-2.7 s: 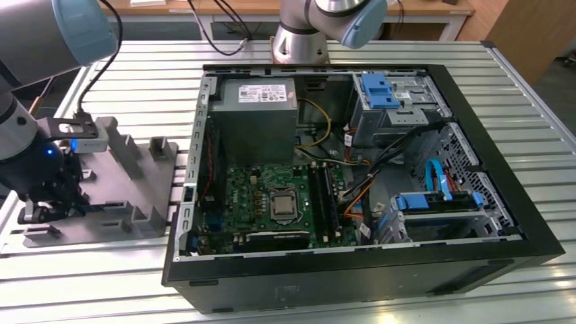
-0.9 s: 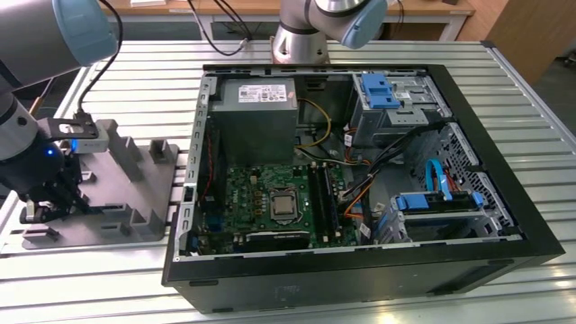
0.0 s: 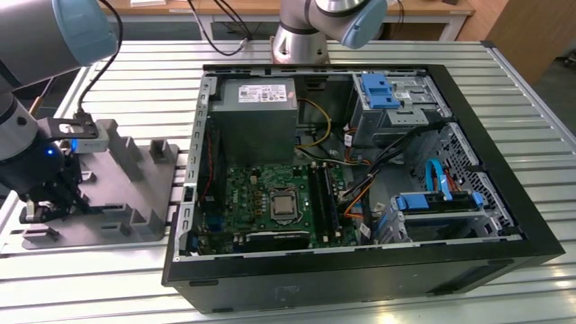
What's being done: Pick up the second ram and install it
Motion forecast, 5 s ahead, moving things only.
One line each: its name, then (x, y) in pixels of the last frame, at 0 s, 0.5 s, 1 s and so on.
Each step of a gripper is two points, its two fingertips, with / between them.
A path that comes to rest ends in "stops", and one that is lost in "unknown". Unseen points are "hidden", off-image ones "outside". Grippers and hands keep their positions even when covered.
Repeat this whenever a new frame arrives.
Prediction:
RAM stick: (82, 213) (78, 208) (75, 204) (72, 201) (69, 197) (66, 193) (63, 191) (61, 188) (59, 186) (56, 183) (54, 181)
gripper: (87, 218)/(86, 220) (84, 214)/(83, 217) (79, 210)/(78, 212) (76, 207)/(75, 209) (71, 202)/(70, 204) (68, 200)/(68, 202) (66, 198)/(65, 200) (64, 196)/(63, 198) (61, 194)/(60, 196) (59, 192)/(58, 194) (57, 190)/(56, 192)

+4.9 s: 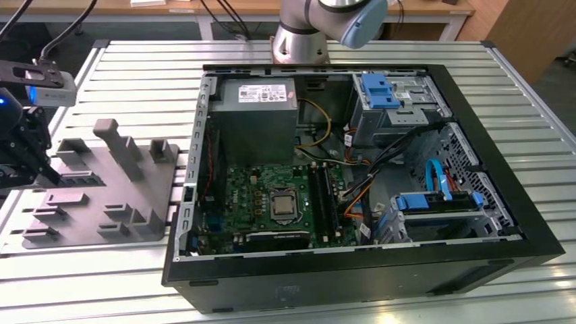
RAM stick: (55, 182) (53, 180) (51, 178) (49, 177) (48, 175) (46, 173) (44, 171) (43, 170) (41, 168) (40, 167) (38, 164)
gripper: (57, 190)/(56, 192) (55, 188)/(54, 190) (53, 186)/(52, 189) (51, 184)/(50, 187) (49, 182)/(48, 185) (47, 180)/(46, 183) (45, 179)/(44, 181) (44, 178)/(43, 180) (42, 176)/(41, 179) (41, 175)/(40, 177) (39, 172)/(38, 174)

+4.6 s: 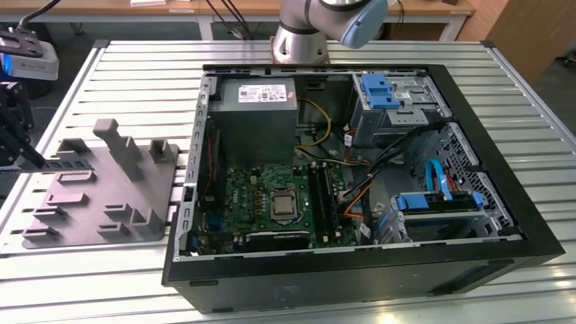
RAM stick: (40, 167) (37, 164) (34, 161) (32, 157) (27, 151) (22, 145) (17, 139) (11, 132) (8, 128) (13, 128) (25, 127)
gripper: (41, 174)/(40, 177) (38, 172)/(37, 174) (36, 169)/(35, 172) (34, 166)/(32, 168) (30, 162)/(29, 164) (21, 154)/(20, 156) (10, 143)/(9, 146) (5, 138)/(3, 140) (5, 138)/(3, 140) (10, 137)/(8, 140) (24, 137)/(23, 139)

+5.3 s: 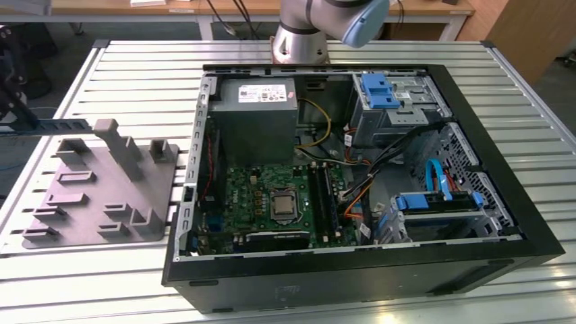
RAM stick: (32, 127) (46, 127) (60, 126) (74, 126) (88, 125) (102, 125) (116, 124) (129, 124) (145, 123) (162, 122) (172, 122)
gripper: (32, 136)/(31, 139) (47, 135)/(46, 138) (62, 134)/(60, 137) (74, 134)/(73, 136) (86, 133)/(85, 135) (98, 132)/(98, 134) (113, 130)/(113, 133) (129, 129)/(129, 131) (146, 128)/(145, 130) (162, 127)/(162, 129) (178, 126)/(178, 129)

